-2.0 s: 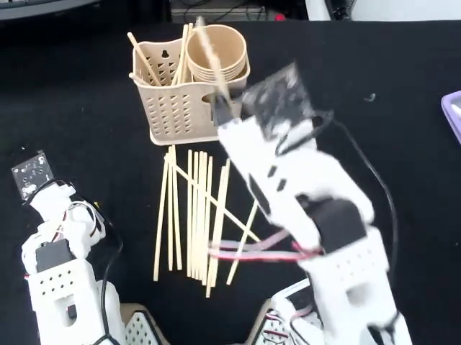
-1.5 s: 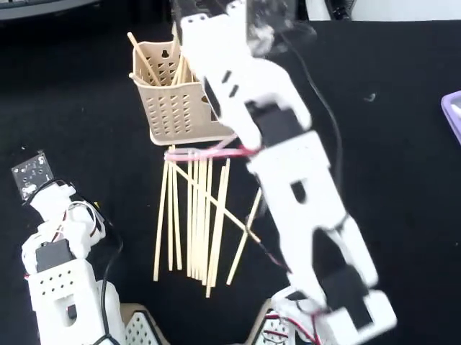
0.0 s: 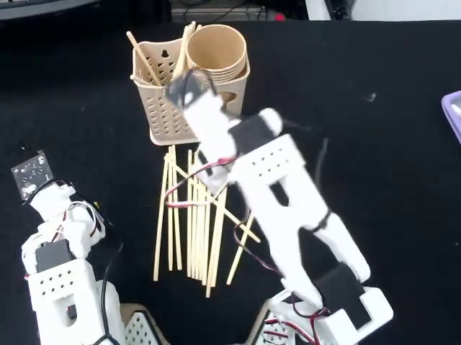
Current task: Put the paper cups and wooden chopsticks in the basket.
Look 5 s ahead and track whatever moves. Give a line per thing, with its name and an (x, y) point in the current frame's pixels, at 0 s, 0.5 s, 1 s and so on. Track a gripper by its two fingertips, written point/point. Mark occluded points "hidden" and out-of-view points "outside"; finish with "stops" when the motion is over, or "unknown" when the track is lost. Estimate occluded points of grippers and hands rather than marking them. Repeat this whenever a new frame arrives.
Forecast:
wooden chopstick: (249, 224) (249, 224) (249, 224) (250, 225) (249, 225) (235, 213) (205, 228) (184, 252) (168, 275) (164, 280) (164, 280)
right gripper: (209, 172)/(225, 161) (224, 185)/(242, 175) (239, 196)/(259, 188) (245, 200)/(263, 192) (241, 196)/(251, 192) (221, 198)/(232, 191) (205, 204)/(222, 191) (201, 201)/(218, 188) (208, 206)/(226, 193) (213, 208)/(230, 195) (217, 203)/(233, 191)

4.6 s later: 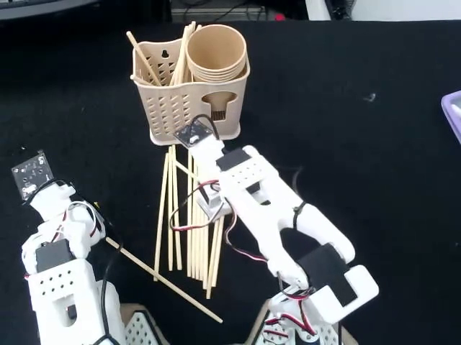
wooden chopstick: (220, 200) (220, 200) (224, 197) (230, 197) (235, 204) (235, 197) (198, 142) (150, 65) (139, 43) (165, 61) (177, 68)
wooden chopstick: (221, 223) (221, 223) (231, 217) (242, 212) (243, 212) (241, 204) (203, 149) (153, 70) (141, 47) (169, 61) (182, 68)
right gripper: (213, 208)/(230, 196) (218, 201)/(233, 190) (220, 195)/(230, 187) (223, 192)/(232, 187) (225, 195)/(234, 189) (227, 191)/(235, 186) (194, 145)/(202, 139) (137, 51)/(147, 46) (123, 31)/(134, 25) (150, 80)/(169, 70) (189, 162)/(209, 149)

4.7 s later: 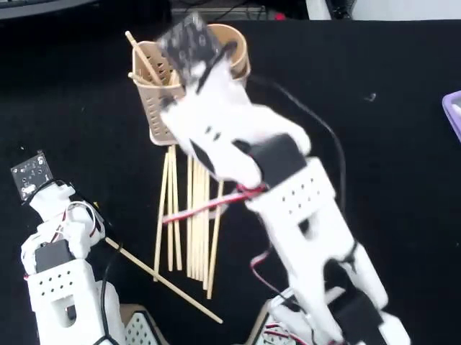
wooden chopstick: (164, 280) (164, 280) (164, 280) (164, 280) (164, 280) (164, 280) (156, 279) (142, 265) (154, 264) (163, 259) (161, 258)
left gripper: (89, 214)/(97, 207) (89, 214)/(97, 207) (99, 220)/(124, 218) (117, 232)/(142, 242) (116, 247)/(142, 244) (115, 255)/(142, 234) (119, 247)/(136, 230) (117, 221)/(125, 216) (139, 217)/(148, 214) (155, 213)/(164, 213) (152, 212)/(164, 212)
right gripper: (163, 102)/(184, 89) (206, 201)/(225, 188) (282, 188)/(303, 187) (282, 192)/(301, 190) stops

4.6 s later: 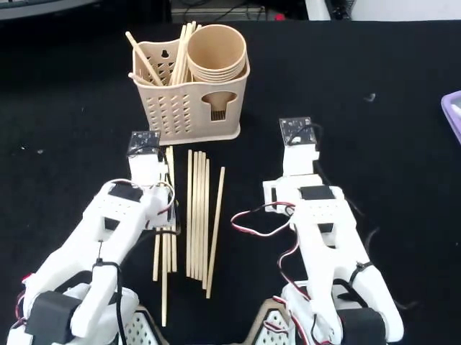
wooden chopstick: (165, 258) (160, 259) (155, 259) (151, 260) (152, 261) (152, 261) (151, 260) (147, 256) (144, 253) (143, 252) (135, 247)
wooden chopstick: (159, 217) (154, 217) (148, 216) (142, 216) (138, 216) (138, 216) (137, 216) stops
wooden chopstick: (168, 210) (160, 210) (153, 211) (146, 211) (143, 210) (143, 210) (142, 210) (139, 210) (137, 210) (136, 209) (128, 203)
left gripper: (158, 213)/(167, 213) (151, 212)/(164, 212) (144, 212)/(160, 211) (137, 211)/(157, 209) (132, 211)/(153, 205) (132, 210)/(153, 203) (131, 208)/(153, 200) (131, 205)/(151, 197) (130, 203)/(150, 195) (133, 197)/(147, 193) (125, 189)/(133, 186)

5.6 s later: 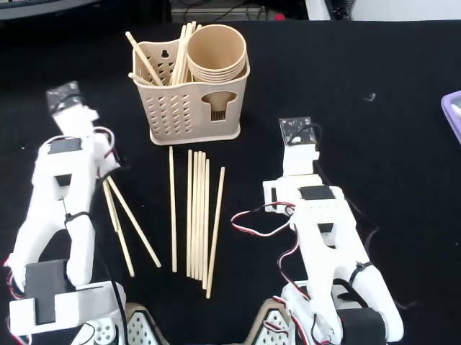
wooden chopstick: (114, 213) (86, 136) (59, 73) (83, 26) (127, 17) (148, 41) (151, 58) (153, 71) stops
wooden chopstick: (103, 172) (69, 105) (41, 49) (63, 10) (119, 9) (146, 31) (149, 55) (149, 80) stops
left gripper: (97, 161)/(105, 157) (67, 106)/(75, 101) (31, 41)/(40, 38) (48, 0)/(58, 0) (102, 0)/(113, 0) (139, 4)/(150, 4) (137, 7)/(151, 6) (102, 3)/(122, 2) (65, 58)/(91, 51) (80, 183)/(113, 157) (102, 217)/(127, 183)

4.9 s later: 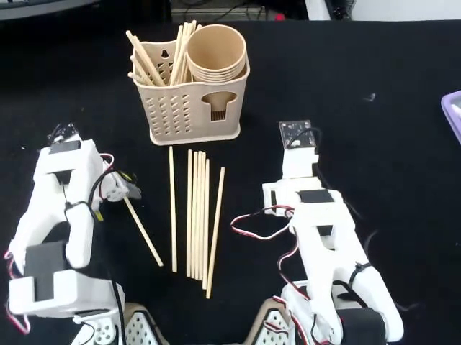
wooden chopstick: (215, 232) (215, 232) (215, 232) (215, 232) (215, 232) (215, 232) (215, 232) (216, 232) (217, 233) (237, 231) (264, 226)
wooden chopstick: (206, 224) (206, 224) (206, 224) (206, 224) (206, 224) (206, 224) (206, 224) (208, 223) (214, 219) (230, 218) (256, 218)
wooden chopstick: (133, 211) (126, 216) (125, 219) (145, 218) (162, 217) stops
left gripper: (99, 218)/(128, 180) (113, 213)/(126, 194) (117, 215)/(128, 201) (136, 213)/(158, 193) (143, 211)/(171, 184) (106, 209)/(127, 178) (94, 223)/(112, 194) (99, 224)/(115, 201) stops
right gripper: (282, 196)/(300, 194) (282, 196)/(300, 194) (282, 196)/(300, 194) (282, 196)/(300, 194) (281, 195)/(300, 194) (271, 195)/(290, 192) (226, 201)/(244, 192) (208, 200)/(226, 192) (211, 192)/(225, 185) (219, 192)/(229, 186) (236, 203)/(244, 196)

